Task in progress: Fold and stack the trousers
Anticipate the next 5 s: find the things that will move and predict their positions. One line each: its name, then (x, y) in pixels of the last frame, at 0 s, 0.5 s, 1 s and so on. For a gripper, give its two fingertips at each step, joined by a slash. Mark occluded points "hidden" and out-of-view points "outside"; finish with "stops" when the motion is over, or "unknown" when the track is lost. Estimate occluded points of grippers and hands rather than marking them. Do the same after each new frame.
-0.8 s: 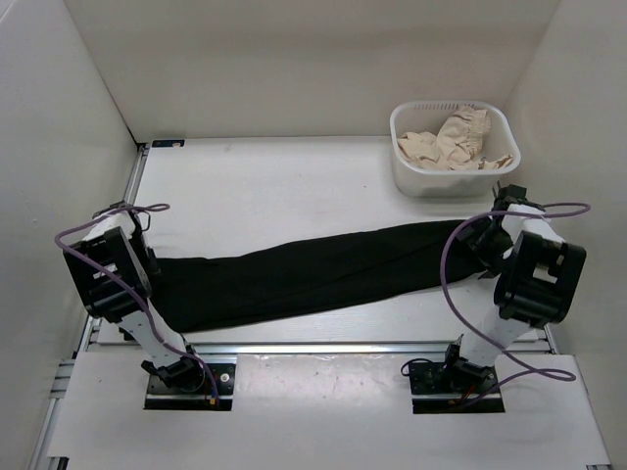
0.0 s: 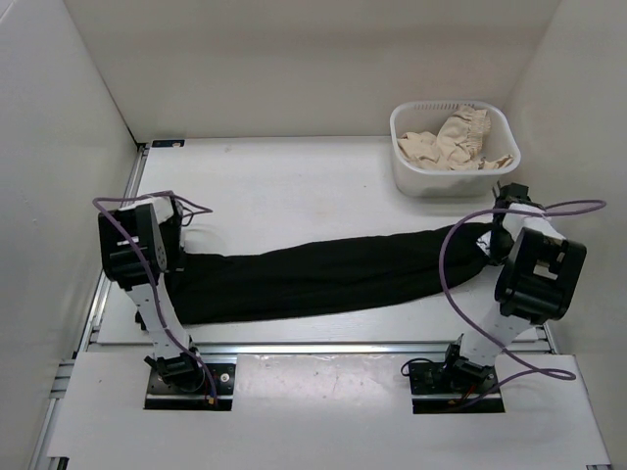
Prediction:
black trousers: (315, 277) (284, 277) (275, 276) (269, 276) (266, 273) (266, 273) (266, 274) (263, 281) (271, 281) (320, 274) (361, 266)
robot's left gripper: (157, 294)/(174, 295) (163, 285)/(179, 286) (163, 285)/(179, 286) (161, 283)/(180, 284) (148, 243)/(178, 242) (215, 202)/(245, 205) (269, 261)/(274, 262) (249, 282)/(265, 283) (192, 247)/(224, 244) (153, 276)/(185, 264) (183, 269)/(214, 263)
robot's right gripper: (485, 264)/(485, 264) (372, 221)/(372, 221) (321, 249)/(321, 249) (274, 289)/(293, 264) (321, 263)/(351, 251) (371, 276)/(401, 283) (364, 283)/(385, 292) (369, 293)/(376, 296) (362, 275)/(378, 282) (433, 268)/(433, 268) (377, 222)/(377, 222)

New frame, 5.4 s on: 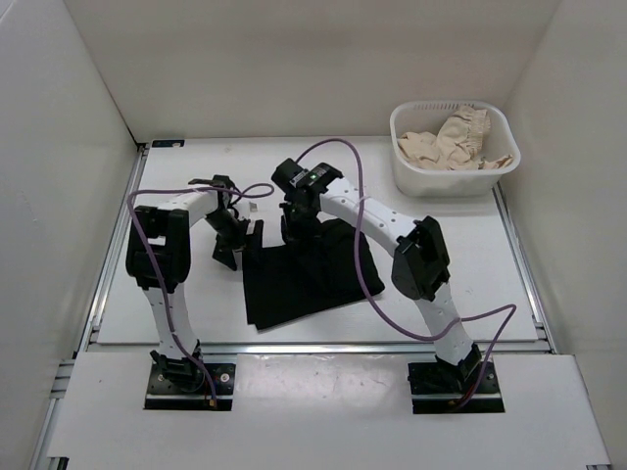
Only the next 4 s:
black trousers: (310, 271) (299, 269) (283, 273) (277, 276) (277, 275) (287, 262) (298, 251) stops
robot's left gripper: (236, 269)/(262, 265) (251, 271)/(253, 270) (238, 256)/(249, 252) (183, 231)/(212, 225) (183, 275)/(214, 268) (210, 253)/(229, 246) (199, 251)/(226, 241) (101, 246)/(138, 233) (88, 242)/(127, 227)
robot's right gripper: (295, 251)/(295, 251) (265, 251)/(265, 251) (234, 270)/(254, 268) (274, 261)/(303, 257) (321, 277)/(349, 278) (343, 268)/(344, 268) (350, 244)/(376, 253) (444, 225)/(481, 239) (462, 237)/(503, 249)

